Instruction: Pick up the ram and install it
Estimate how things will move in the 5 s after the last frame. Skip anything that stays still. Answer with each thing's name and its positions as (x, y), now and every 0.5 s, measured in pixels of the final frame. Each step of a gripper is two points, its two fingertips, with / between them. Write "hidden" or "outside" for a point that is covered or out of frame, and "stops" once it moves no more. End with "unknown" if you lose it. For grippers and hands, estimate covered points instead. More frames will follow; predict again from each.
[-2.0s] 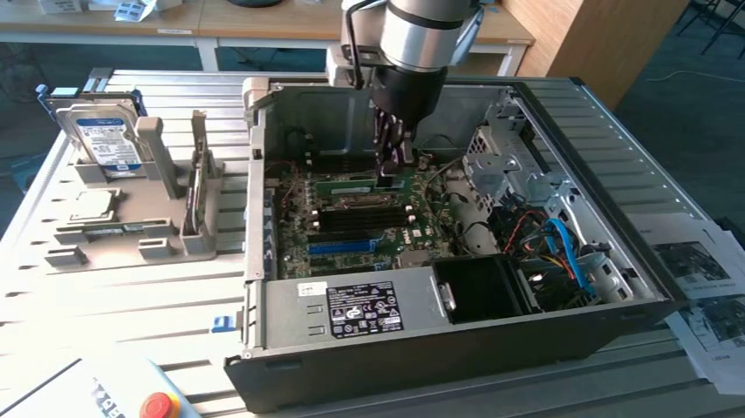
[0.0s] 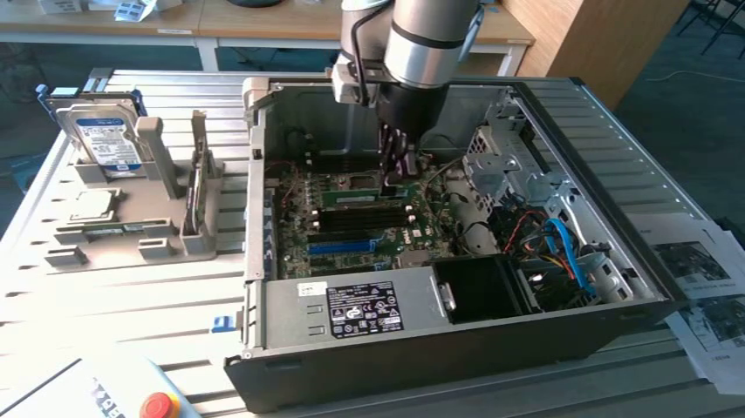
green RAM stick: (365, 196) (365, 200) (365, 203) (364, 206) (364, 207) (364, 208) stops
gripper: (393, 215)/(393, 216) (392, 219)/(393, 220) (392, 222)/(392, 223) (392, 225)/(392, 226) (392, 225)/(392, 226) (392, 226)/(392, 227) (391, 229)/(391, 230) stops

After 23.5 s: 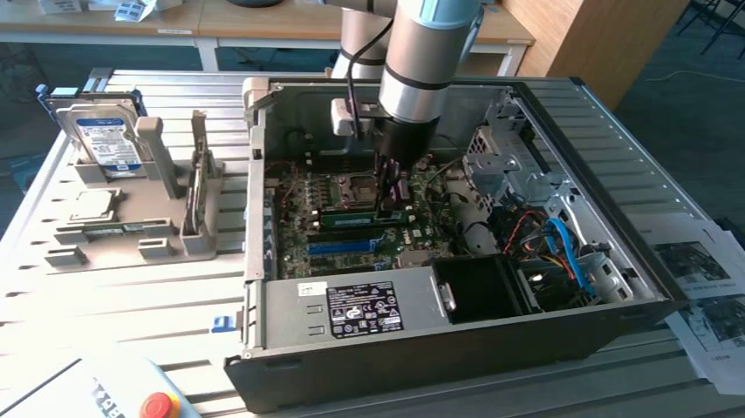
gripper: (390, 234)/(390, 242) (390, 231)/(391, 239) (391, 228)/(391, 236) (391, 225)/(392, 233) (391, 224)/(392, 232) (391, 224)/(392, 232) (391, 224)/(392, 232) (391, 222)/(392, 229) (392, 218)/(393, 226) (392, 215)/(393, 223) (393, 212)/(394, 220)

